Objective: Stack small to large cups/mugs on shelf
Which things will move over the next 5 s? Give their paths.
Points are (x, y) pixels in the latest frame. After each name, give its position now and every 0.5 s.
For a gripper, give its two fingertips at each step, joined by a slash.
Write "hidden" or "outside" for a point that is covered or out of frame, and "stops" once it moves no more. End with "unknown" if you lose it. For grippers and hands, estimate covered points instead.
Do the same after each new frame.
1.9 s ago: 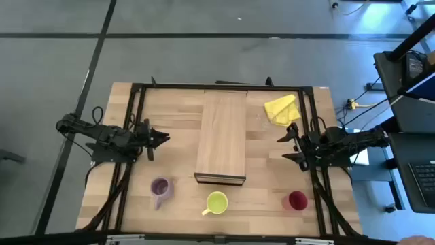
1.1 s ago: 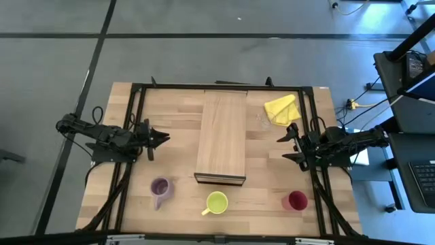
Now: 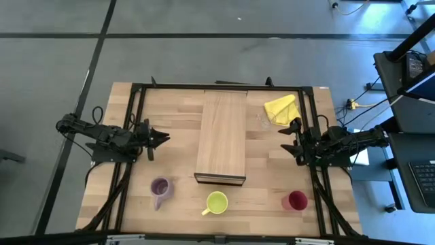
robot's right gripper: (280, 145)/(278, 132) (318, 125)/(308, 112) (281, 110)/(284, 98) (267, 102)/(271, 89) (275, 87)/(287, 80) (267, 108)/(276, 100) (277, 117)/(289, 111) (278, 105)/(290, 100) (266, 116)/(276, 112) (268, 121)/(278, 118) (271, 118)/(272, 118)

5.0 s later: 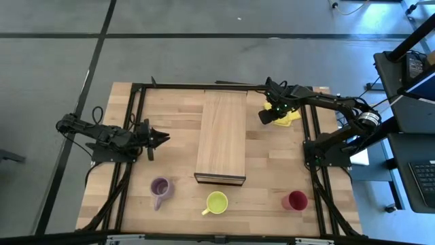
clear plastic cup: (266, 120) (266, 112) (248, 105) (236, 100) (228, 97) (226, 97) (224, 99) stops
robot's right gripper: (271, 118)/(272, 118) (273, 108)/(273, 108) (252, 98)/(252, 98) (240, 95)/(240, 94) (233, 90)/(233, 90) (230, 90)/(232, 88) (230, 94)/(231, 92) (227, 92)/(229, 90) (232, 95)/(235, 91) (230, 90)/(233, 86) (252, 105)/(254, 100)

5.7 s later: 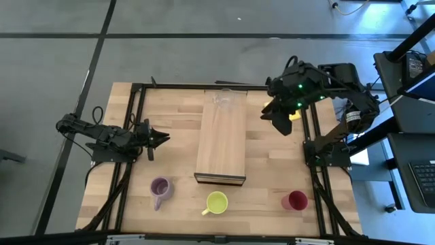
robot's right gripper: (261, 119)/(262, 114) (258, 123)/(258, 118) (247, 142)/(247, 137) (240, 135)/(241, 130) (242, 163)/(243, 158) (236, 199)/(239, 193) (228, 199)/(231, 194) (224, 198)/(228, 193) (229, 216)/(234, 212) (222, 222)/(227, 220) (225, 218)/(231, 217)

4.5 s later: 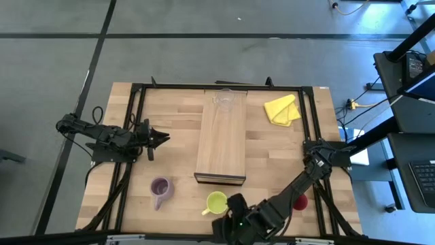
yellow-green mug: (216, 203) (216, 203) (216, 203) (215, 205) (214, 208) (215, 207) (212, 210) (208, 201) (206, 187) (212, 168) (217, 148)
robot's right gripper: (222, 222)/(227, 220) (225, 218)/(231, 217) (223, 211)/(228, 210) (222, 210)/(227, 209) (221, 212)/(226, 212) (222, 209)/(226, 209) (224, 208)/(224, 208) (219, 216)/(219, 216) (220, 176)/(221, 176) (230, 140)/(230, 140) (236, 129)/(236, 129)

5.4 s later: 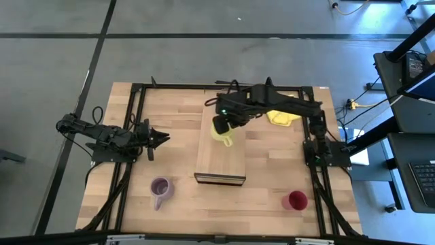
yellow-green mug: (222, 132) (220, 131) (221, 130) (217, 127) (219, 122) stops
robot's left gripper: (170, 136)/(170, 137) (170, 136)/(170, 137) (170, 136)/(170, 137) (170, 136)/(170, 137) (170, 136)/(170, 137) (170, 136)/(170, 137) (170, 136)/(170, 137) (168, 131)/(168, 132) (167, 131)/(166, 131) (199, 140)/(200, 141) (200, 119)/(201, 119)
robot's right gripper: (231, 123)/(232, 123) (229, 123)/(230, 123) (229, 122)/(231, 121) (223, 119)/(226, 117) (228, 117)/(234, 112) (229, 125)/(232, 121) (217, 126)/(217, 126) (223, 132)/(223, 132) (222, 140)/(223, 140) (241, 136)/(241, 136) (233, 145)/(233, 144)

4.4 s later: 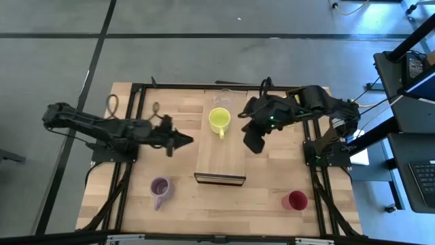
yellow-green mug: (220, 120) (220, 120) (220, 120) (218, 122) (215, 125) (211, 131) (206, 138) (205, 139) (208, 140) (213, 142) (215, 144)
robot's left gripper: (194, 139)/(195, 140) (201, 119)/(201, 120) (202, 115)/(203, 116) (207, 115)/(208, 115) (211, 117)/(211, 117) (211, 115)/(211, 116) (199, 111)/(199, 112) (190, 129)/(191, 129) (199, 135)/(199, 135) (208, 136)/(208, 136) (208, 137)/(208, 137)
robot's right gripper: (242, 131)/(242, 131) (239, 146)/(239, 146) (228, 139)/(228, 139) (221, 132)/(221, 132) (210, 136)/(210, 136) (211, 130)/(211, 130) (214, 130)/(214, 130) (216, 126)/(216, 125) (221, 140)/(221, 139) (222, 151)/(223, 151) (221, 160)/(221, 160)

